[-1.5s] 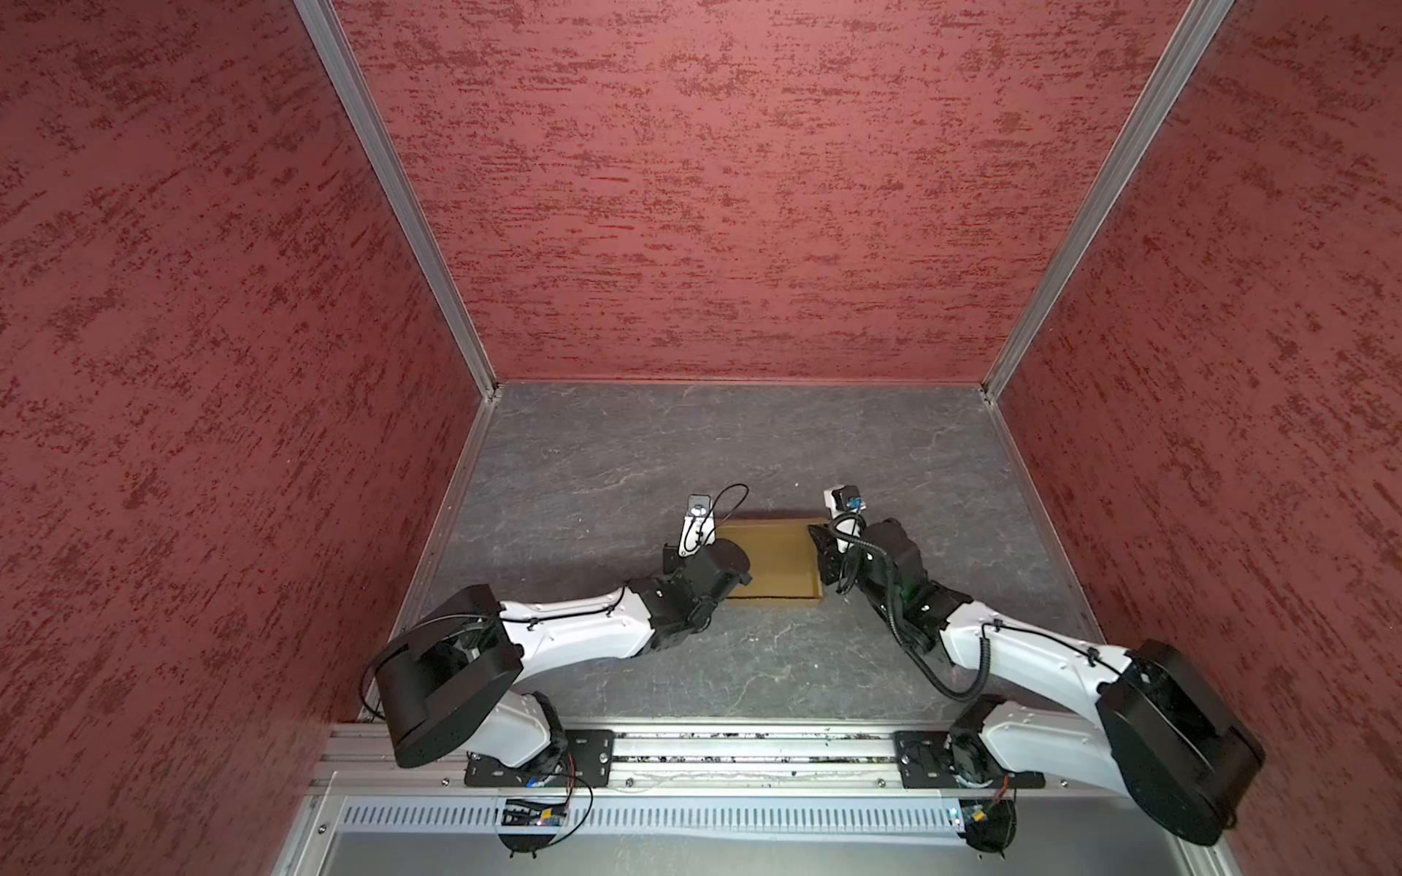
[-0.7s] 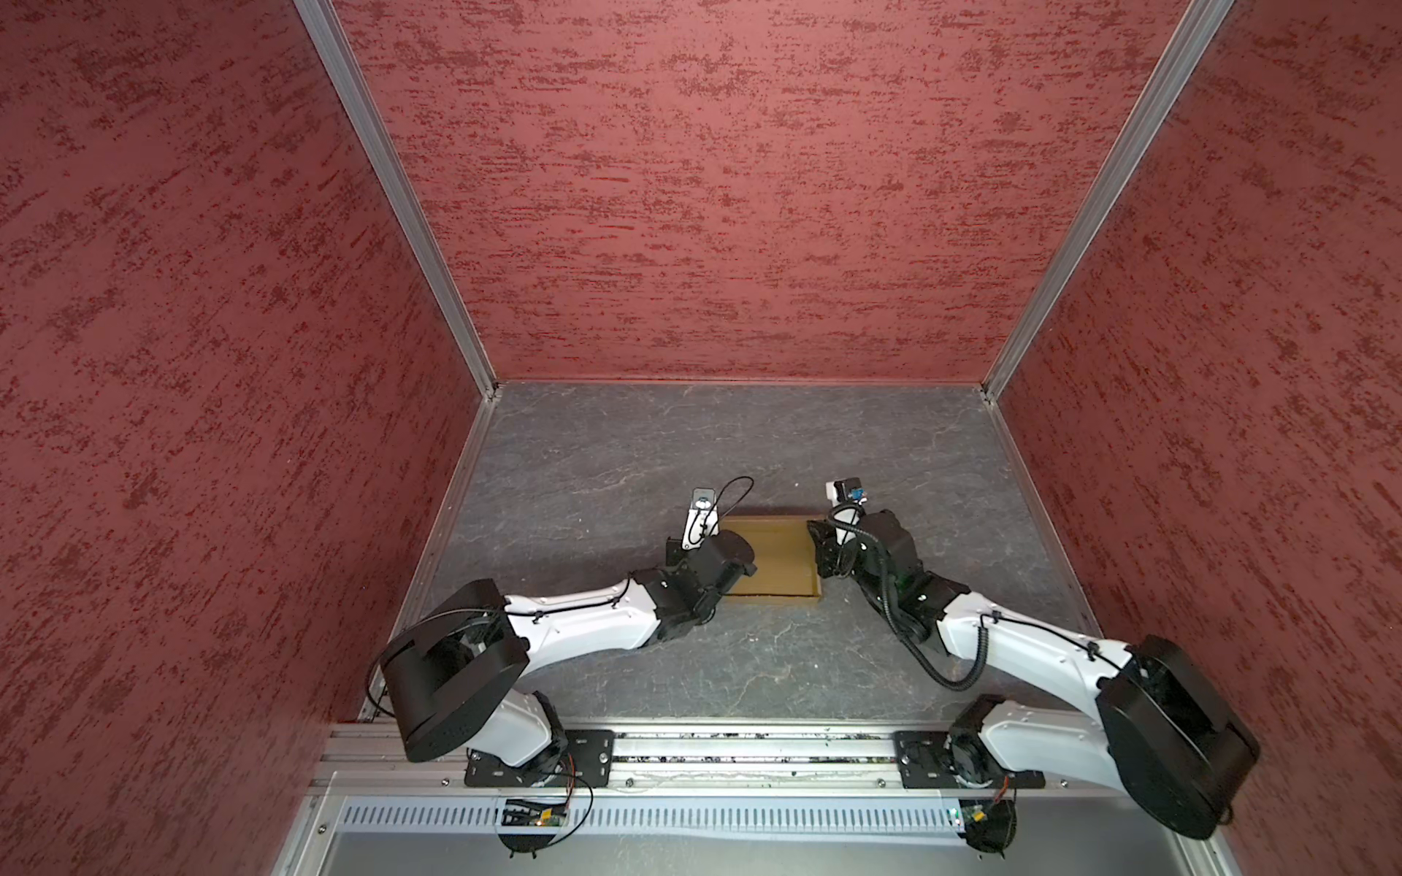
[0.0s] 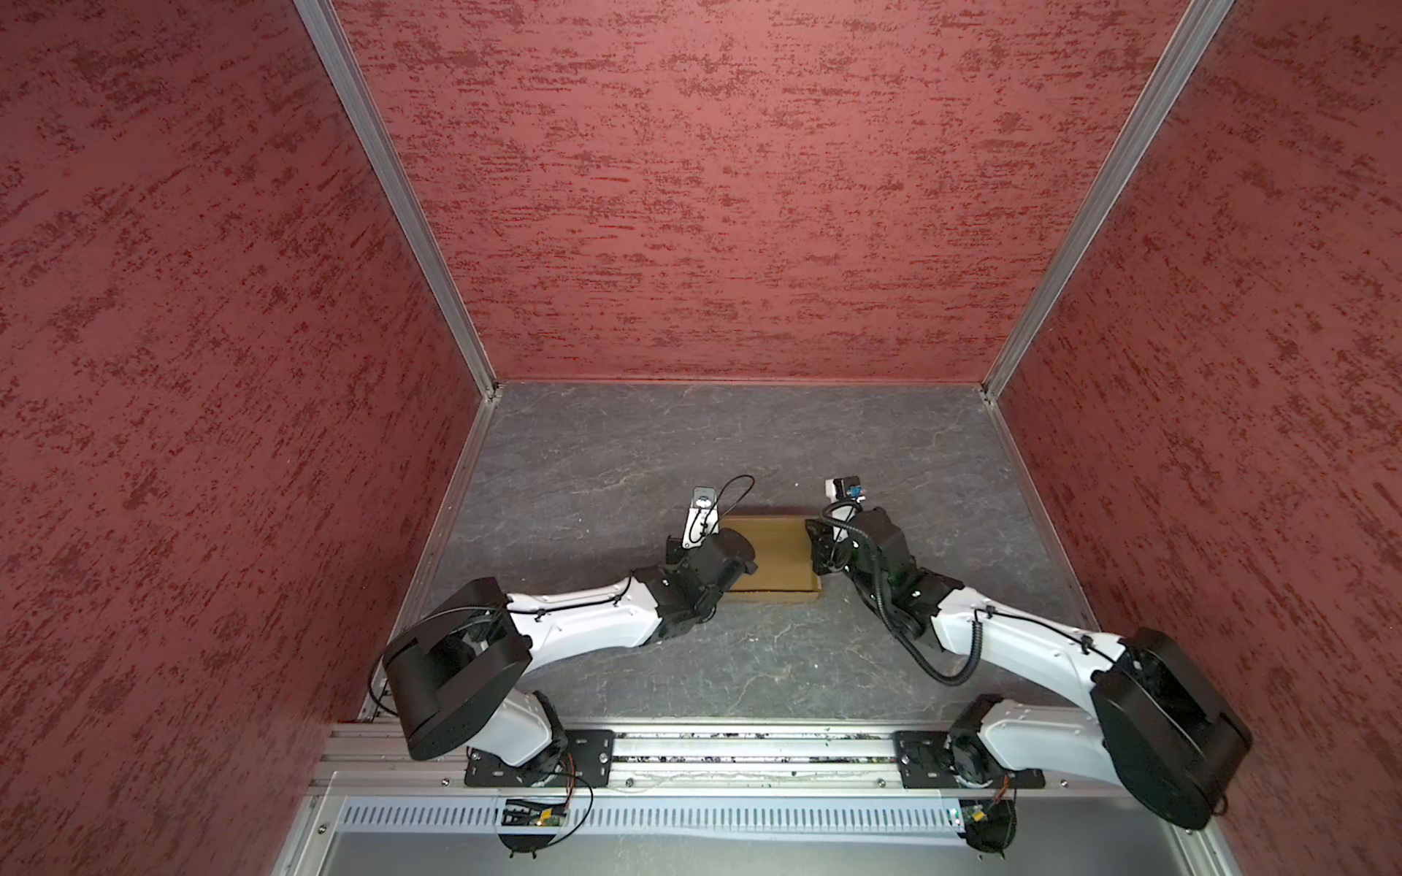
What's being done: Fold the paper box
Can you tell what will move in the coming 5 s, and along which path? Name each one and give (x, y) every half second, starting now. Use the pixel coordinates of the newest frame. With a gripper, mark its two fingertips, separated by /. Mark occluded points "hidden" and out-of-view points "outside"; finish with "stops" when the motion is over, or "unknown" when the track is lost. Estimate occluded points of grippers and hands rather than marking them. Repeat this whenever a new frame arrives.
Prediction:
robot's left gripper: (707, 527)/(707, 527) (704, 537)/(704, 537) (703, 546)/(703, 546) (703, 549)/(703, 549) (704, 551)/(704, 551) (705, 553)/(705, 553) (706, 562)/(711, 563) (701, 569)/(714, 572) (696, 572)/(714, 575) (668, 571)/(691, 575) (672, 557)/(700, 560)
robot's right gripper: (804, 525)/(815, 522) (801, 536)/(812, 534) (793, 547)/(813, 541) (802, 564)/(823, 558) (819, 571)/(840, 567) (832, 554)/(854, 552) (803, 523)/(826, 521) (782, 532)/(804, 529) (774, 535)/(794, 532) (778, 549)/(797, 546) (782, 561)/(801, 558)

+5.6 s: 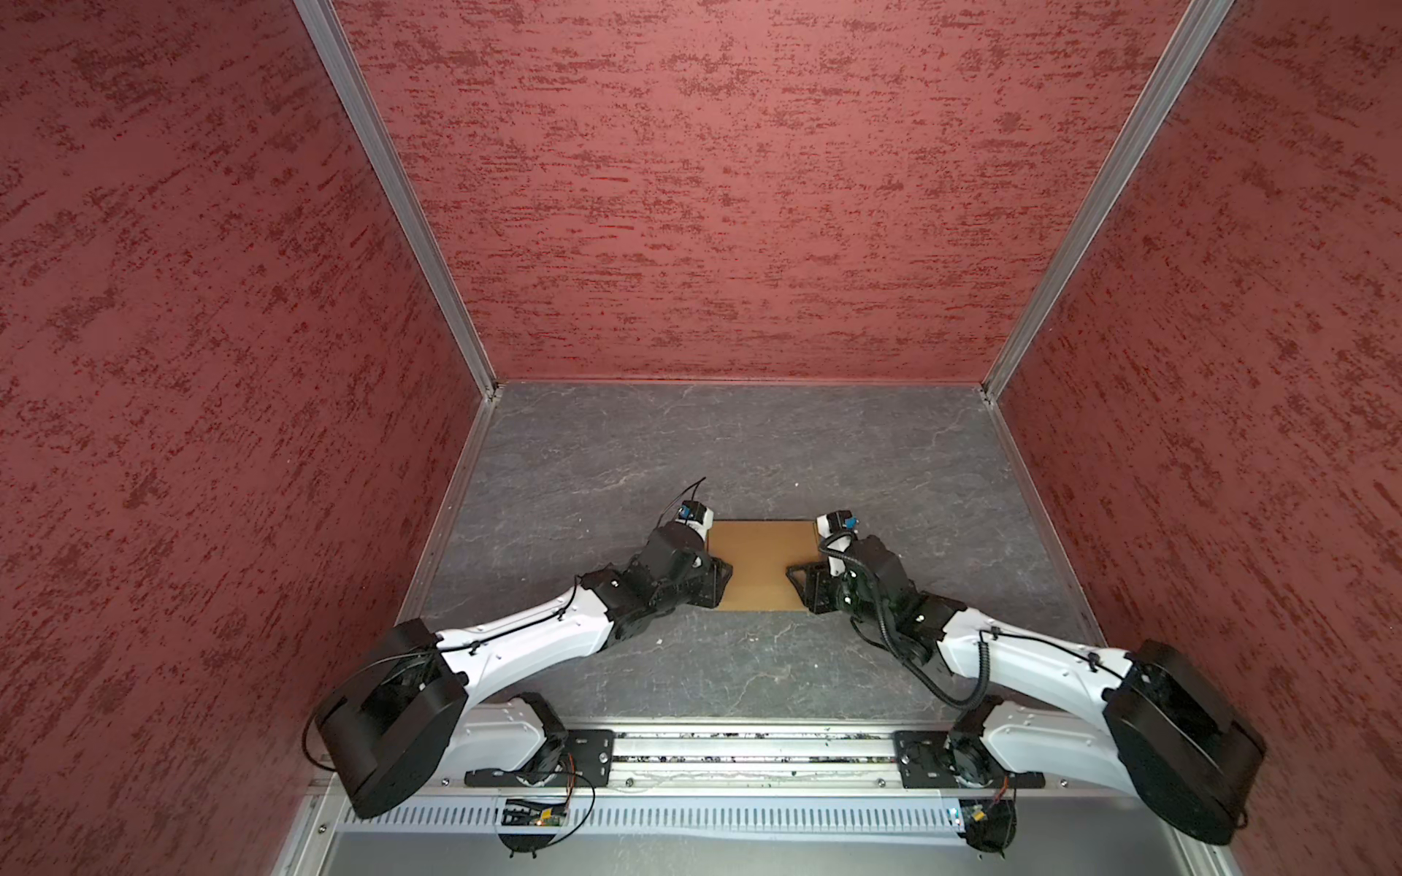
robot's left gripper: (712, 567)/(731, 570) (716, 574)/(731, 577) (716, 569)/(730, 570) (702, 542)/(716, 543) (697, 557)/(706, 557) (703, 548)/(712, 549) (706, 553)/(712, 553) (708, 549)/(711, 549) stops
robot's right gripper: (787, 572)/(804, 570) (787, 580)/(803, 578) (787, 578)/(803, 577) (797, 550)/(815, 549) (813, 551)/(831, 550) (817, 561)/(834, 561) (820, 557)/(837, 558) (824, 559)/(844, 560) (813, 561)/(839, 566) (801, 555)/(823, 562) (796, 553)/(816, 561)

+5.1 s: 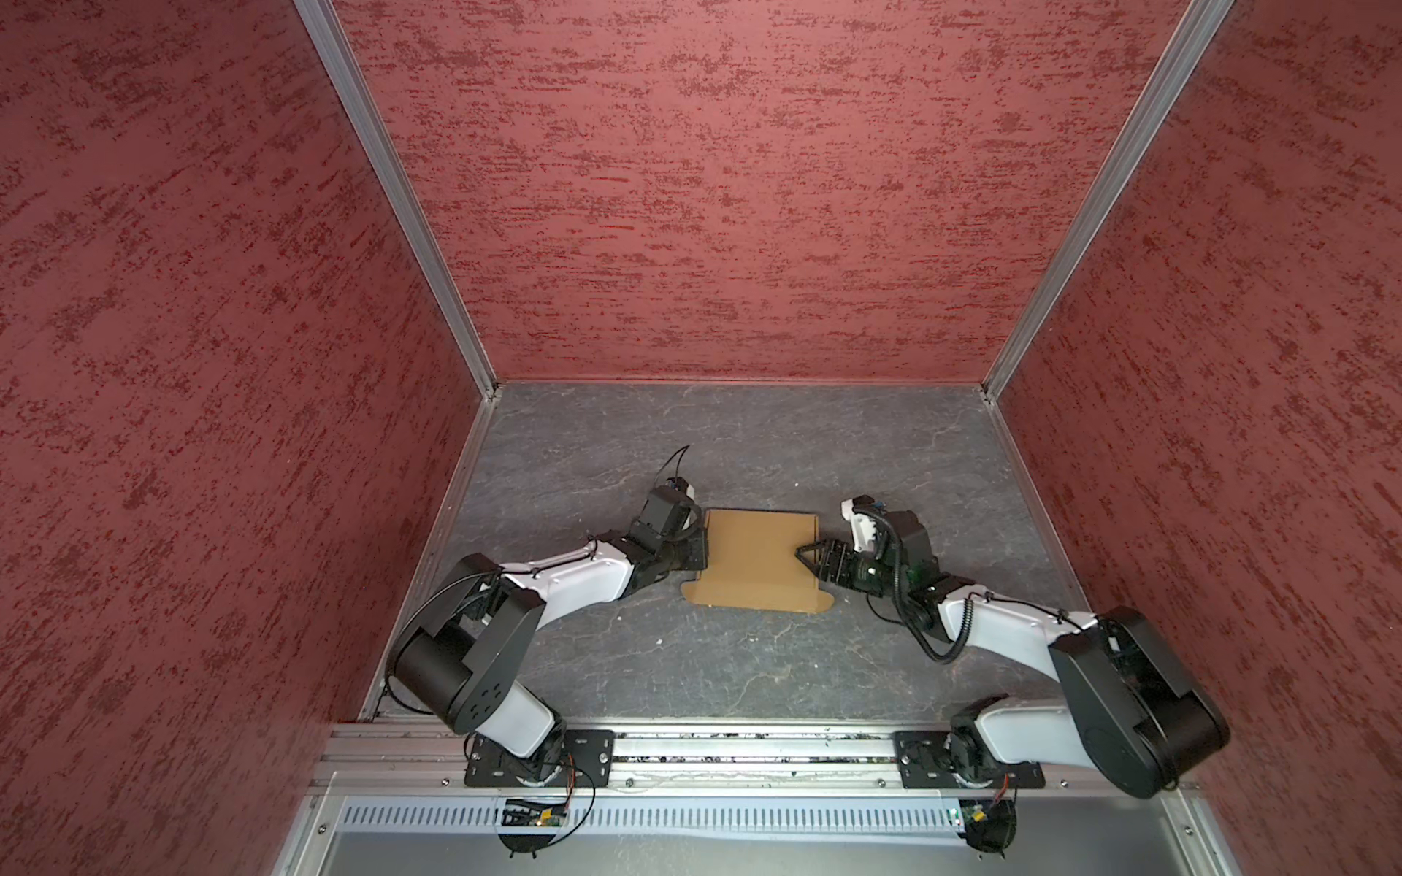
brown cardboard box: (760, 561) (760, 561) (760, 561) (756, 552) (762, 547) (761, 547) (758, 545) (758, 526) (758, 508) stops
robot's left gripper: (702, 545)/(703, 545) (701, 544)/(703, 544) (700, 543)/(702, 543) (700, 540)/(701, 540) (705, 536)/(706, 536) (698, 538)/(705, 537) (678, 531)/(696, 529) (646, 522)/(679, 511) (674, 497)/(696, 494) (695, 489)/(708, 490) (705, 491)/(716, 492)
robot's right gripper: (797, 552)/(817, 560) (799, 556)/(820, 564) (794, 559)/(813, 568) (785, 550)/(799, 560) (781, 543)/(791, 552) (782, 543)/(789, 550) (781, 541)/(787, 548) (779, 524)/(785, 529) (781, 496)/(786, 499) stops

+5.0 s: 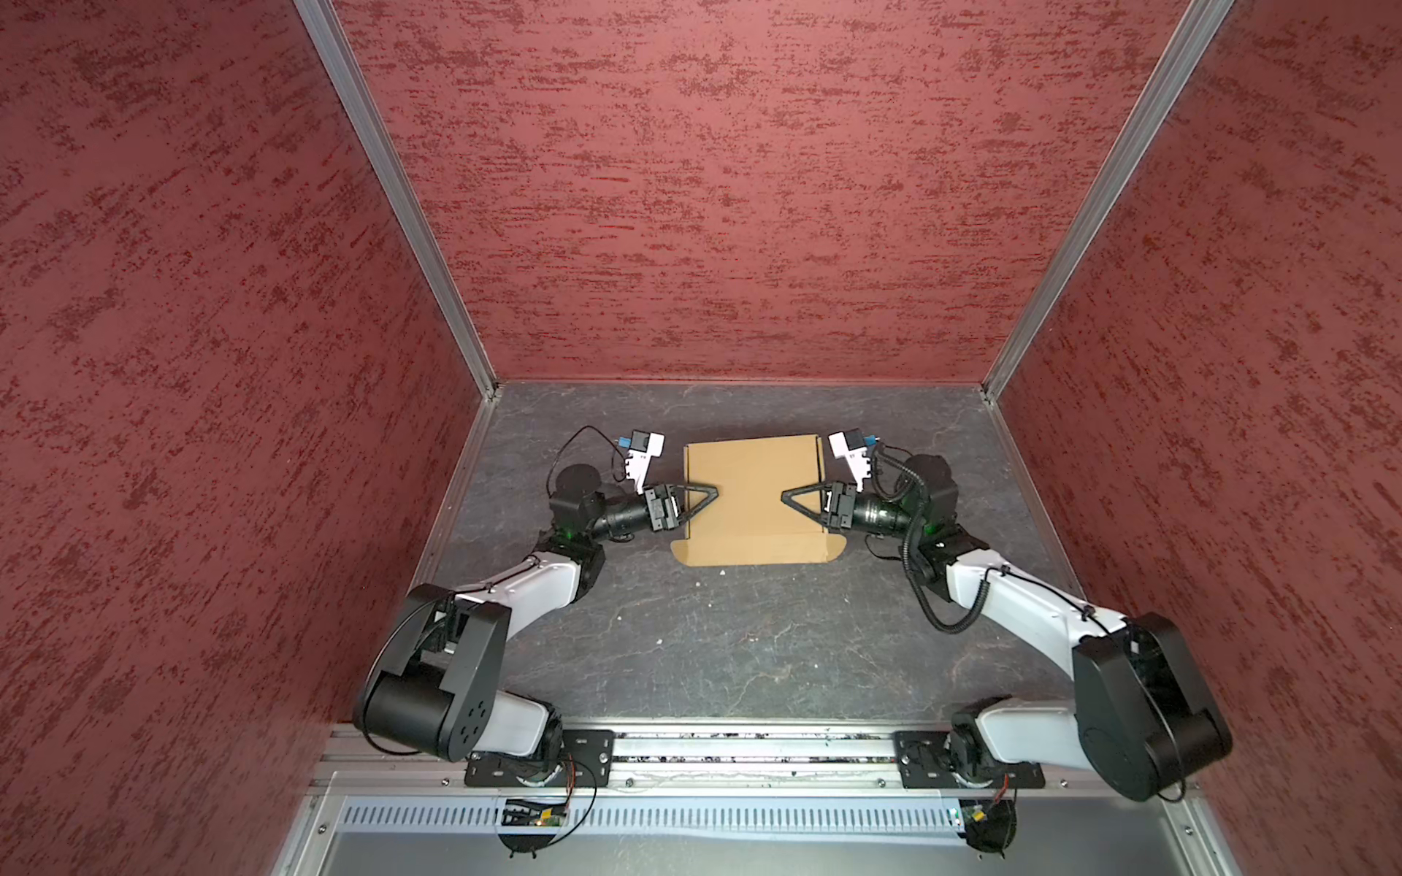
brown cardboard box: (758, 499) (756, 488) (760, 484) (764, 480) (765, 478) (766, 476) (767, 473) (768, 475) (765, 473) (752, 464) (737, 448)
robot's left gripper: (705, 491)/(716, 492) (719, 489)/(726, 491) (725, 487)/(728, 488) (731, 485)/(733, 487) (735, 482)/(737, 485) (735, 480)/(737, 482) (736, 478)/(737, 479) (739, 478)/(741, 479) (737, 475)/(738, 476) (724, 467)/(725, 467) (705, 459)/(707, 452)
robot's right gripper: (783, 494)/(786, 496) (783, 483)/(785, 485) (782, 479)/(784, 481) (789, 473)/(790, 474) (794, 469)/(794, 470) (793, 467)/(792, 468) (794, 465)/(792, 466) (793, 465)/(792, 465) (793, 464)/(791, 465) (799, 458)/(798, 459) (819, 439)/(826, 435)

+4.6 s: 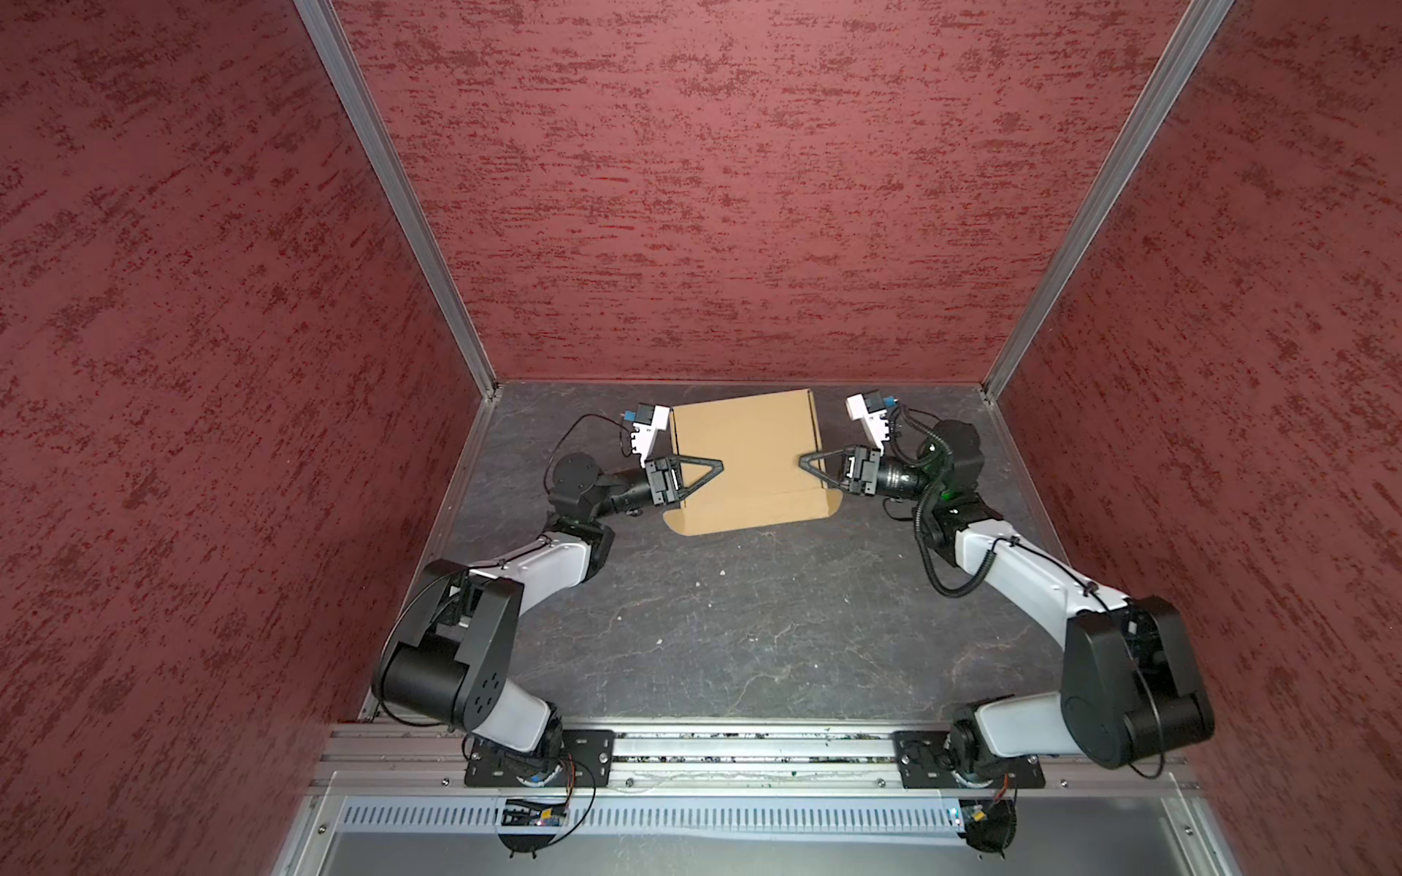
brown cardboard box: (749, 462) (734, 445) (723, 464) (724, 489) (727, 505) (734, 502) (738, 502) (727, 512) stops
robot's left gripper: (720, 465)/(721, 465) (705, 453)/(707, 445) (699, 477)/(700, 458) (695, 509)/(695, 487) (695, 522)/(695, 500) (717, 519)/(718, 497) (713, 512)/(713, 490) (697, 527)/(699, 505) stops
robot's right gripper: (802, 457)/(802, 458) (822, 434)/(832, 427) (821, 438)/(836, 424) (817, 459)/(830, 446) (817, 471)/(830, 458) (815, 486)/(827, 473) (819, 510)/(834, 491) (816, 530)/(827, 503) (814, 532)/(820, 495) (801, 545)/(805, 503) (777, 542)/(780, 499)

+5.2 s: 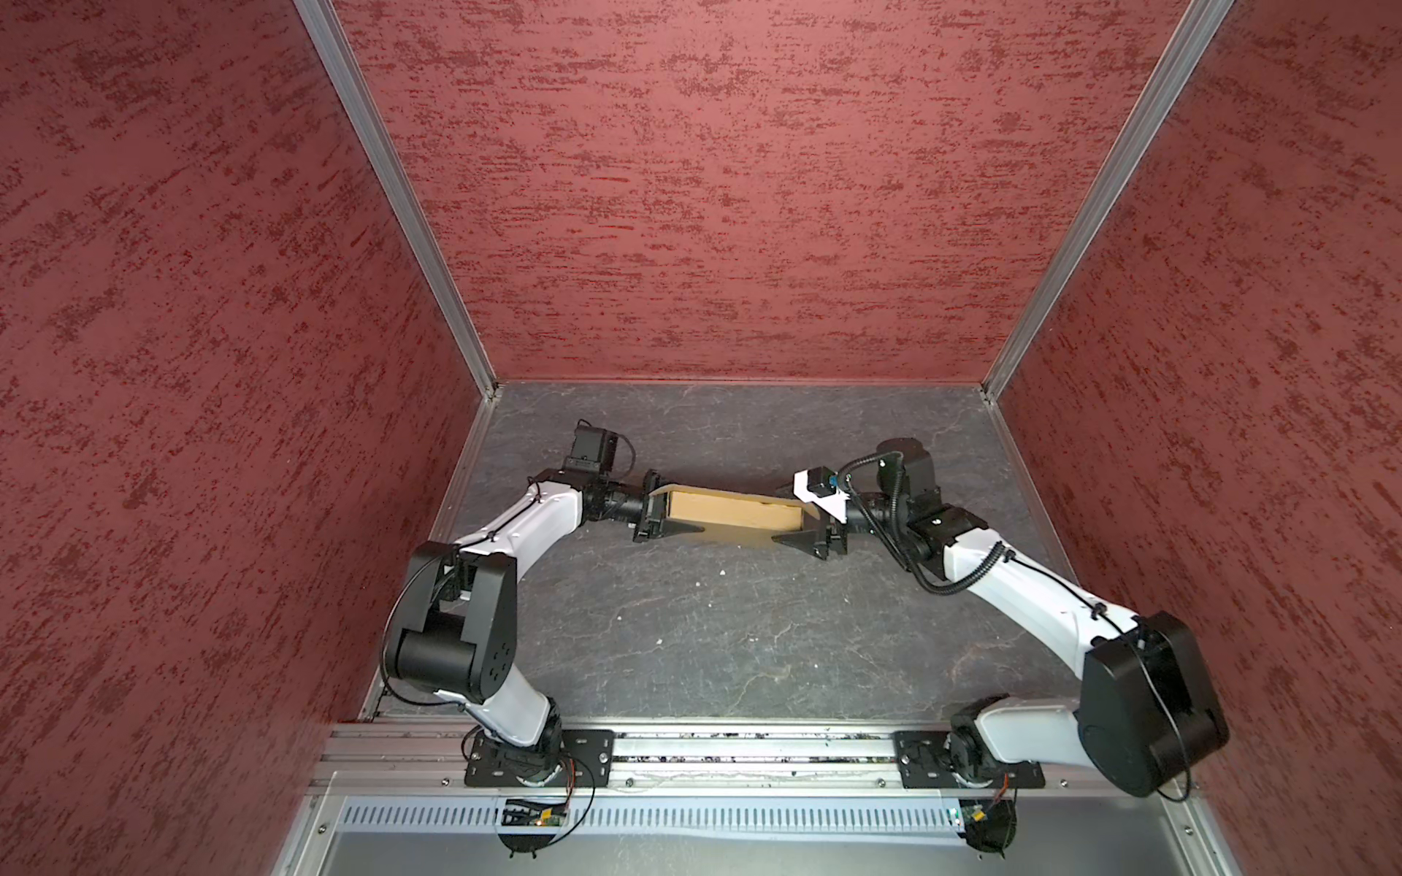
robot's left gripper: (703, 527)/(706, 505) (705, 527)/(708, 504) (713, 523)/(716, 501) (724, 519)/(727, 496) (725, 519)/(728, 497) (726, 519)/(729, 496) (727, 519)/(729, 497) (727, 518)/(729, 496) (725, 520)/(729, 490) (680, 520)/(683, 485) (594, 464)/(600, 441)

